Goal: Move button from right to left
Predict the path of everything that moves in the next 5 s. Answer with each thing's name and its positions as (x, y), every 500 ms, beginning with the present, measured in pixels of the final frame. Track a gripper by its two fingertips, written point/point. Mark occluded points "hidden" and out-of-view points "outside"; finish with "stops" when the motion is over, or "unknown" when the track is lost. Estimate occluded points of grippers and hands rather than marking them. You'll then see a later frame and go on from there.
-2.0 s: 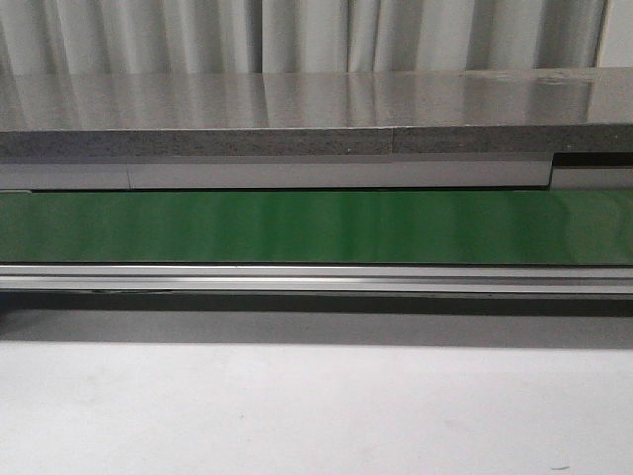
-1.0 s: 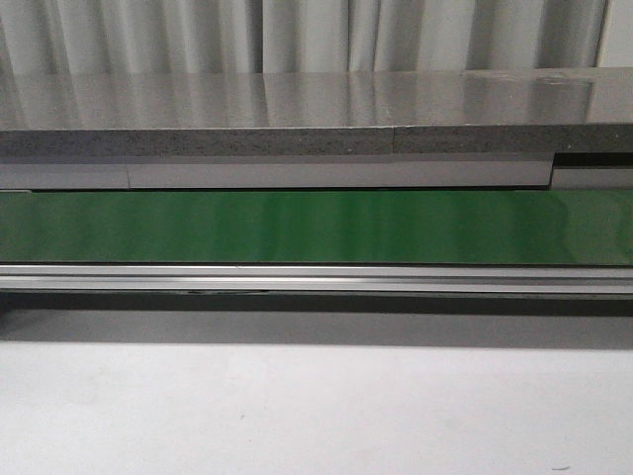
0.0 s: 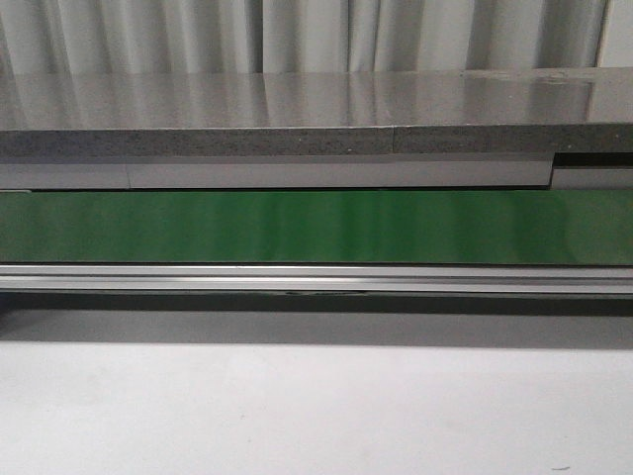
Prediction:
black push button with yellow cap: hidden hidden hidden hidden hidden hidden hidden hidden hidden (630, 208) (608, 208)

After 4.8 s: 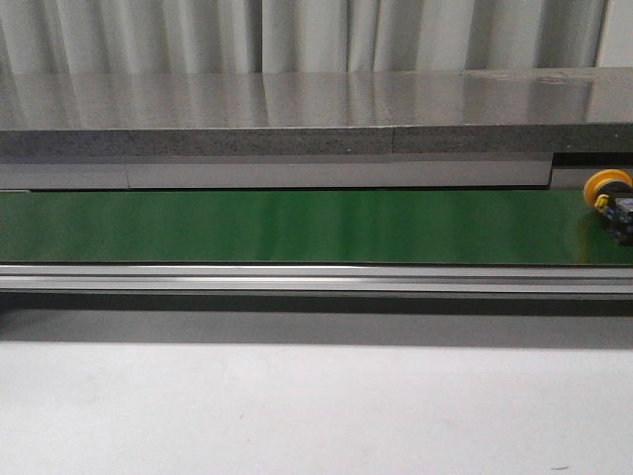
black push button with yellow cap: (625, 208) (583, 208) (537, 208) (489, 208) (440, 208) (394, 208) (350, 208) (306, 208) (264, 208) (221, 208) (185, 208)

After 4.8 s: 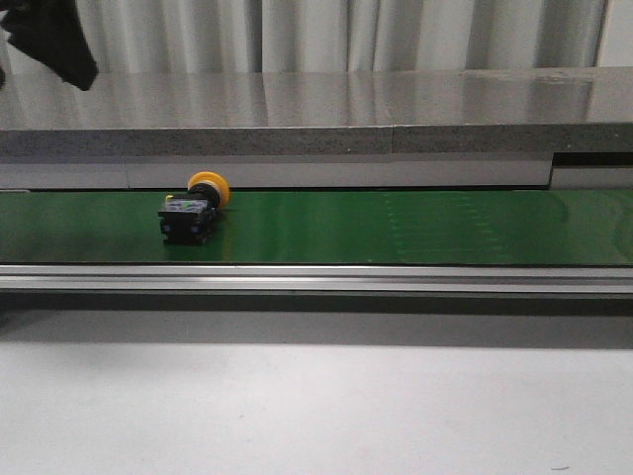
black push button with yellow cap: (195, 208) (169, 209) (144, 209) (110, 192) (64, 147) hidden hidden hidden hidden hidden hidden
black robot gripper: (0, 88)/(87, 88) (41, 137)/(113, 137) (82, 186)/(138, 186) (88, 197)/(136, 197) (41, 152)/(92, 153) outside outside outside outside outside outside

